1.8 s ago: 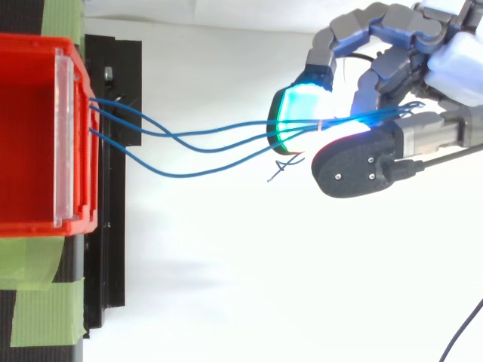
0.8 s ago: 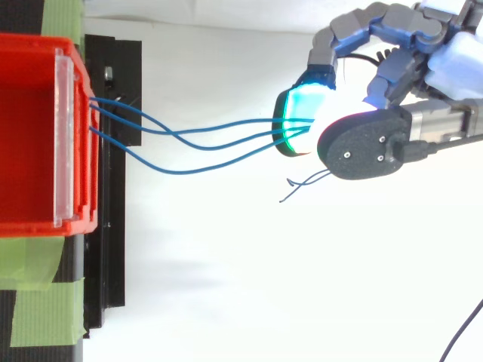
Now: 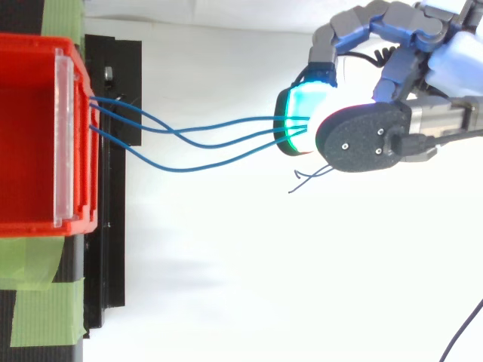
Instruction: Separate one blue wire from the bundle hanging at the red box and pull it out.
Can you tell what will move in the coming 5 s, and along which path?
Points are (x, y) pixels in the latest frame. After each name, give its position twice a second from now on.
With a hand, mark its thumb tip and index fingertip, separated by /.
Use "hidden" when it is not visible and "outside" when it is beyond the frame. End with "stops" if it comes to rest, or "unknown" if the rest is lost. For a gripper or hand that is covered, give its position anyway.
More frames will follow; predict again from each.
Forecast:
robot hand: (319, 134)/(300, 143) (318, 131)/(304, 138) (317, 132)/(302, 136) (316, 132)/(299, 134) (318, 143)/(297, 133) (320, 140)/(297, 132) (319, 133)/(299, 131) (318, 126)/(302, 130) (316, 125)/(298, 129) (320, 139)/(293, 130) (325, 141)/(294, 130)

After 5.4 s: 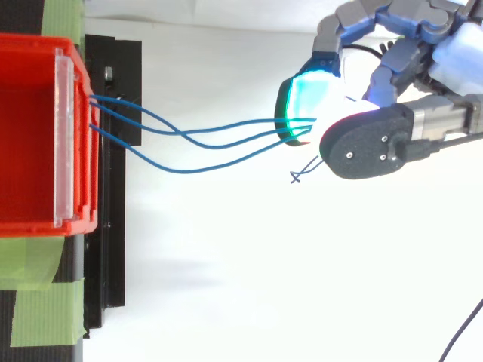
robot hand: (325, 140)/(301, 134) (322, 137)/(302, 129) (318, 138)/(299, 129) (317, 140)/(299, 131) (318, 143)/(300, 132) (319, 136)/(299, 131) (319, 120)/(298, 128) (319, 119)/(296, 127) (320, 125)/(294, 126) (323, 133)/(292, 125) (315, 131)/(293, 128)

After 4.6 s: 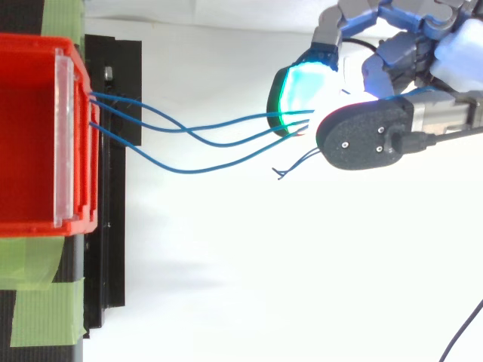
robot hand: (321, 131)/(292, 125) (313, 131)/(293, 128) (316, 137)/(293, 127) (319, 140)/(293, 127) (325, 140)/(293, 127) (322, 128)/(294, 126) (318, 127)/(293, 125) (318, 138)/(292, 124) (318, 149)/(290, 123) (321, 142)/(289, 123) (322, 126)/(289, 122)

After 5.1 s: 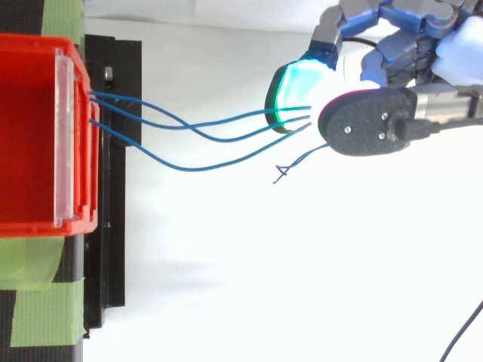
robot hand: (321, 119)/(289, 122) (319, 114)/(291, 122) (321, 125)/(291, 121) (318, 121)/(288, 118) (315, 124)/(290, 121) (314, 127)/(291, 123) (315, 130)/(291, 121) (320, 138)/(291, 120) (326, 147)/(291, 119) (327, 119)/(290, 118) (324, 108)/(288, 116)

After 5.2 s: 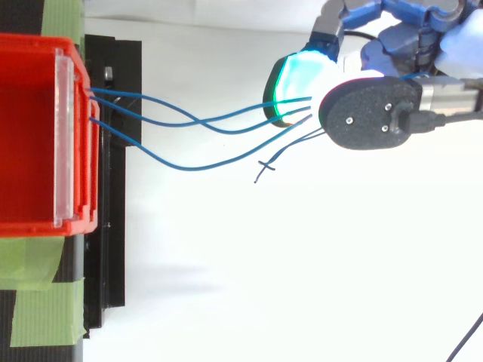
robot hand: (322, 110)/(288, 115) (318, 117)/(285, 111) (318, 124)/(287, 108) (326, 137)/(286, 109) (326, 128)/(286, 110) (317, 111)/(286, 111) (315, 118)/(286, 110) (316, 118)/(286, 107) (320, 103)/(287, 108) (317, 112)/(286, 108) (315, 120)/(285, 107)

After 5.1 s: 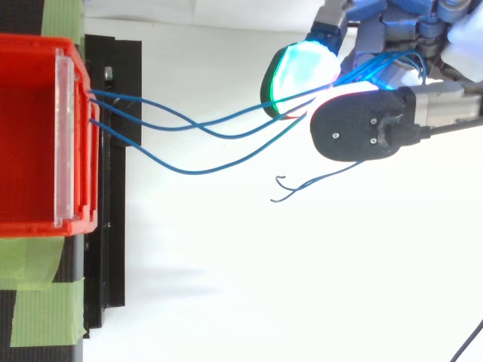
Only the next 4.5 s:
robot hand: (315, 122)/(285, 107) (331, 130)/(286, 106) (332, 114)/(286, 106) (325, 109)/(285, 104) (320, 110)/(283, 103) (320, 114)/(284, 104) (318, 108)/(283, 102) (317, 102)/(281, 100) (318, 97)/(280, 99) (318, 93)/(279, 98)

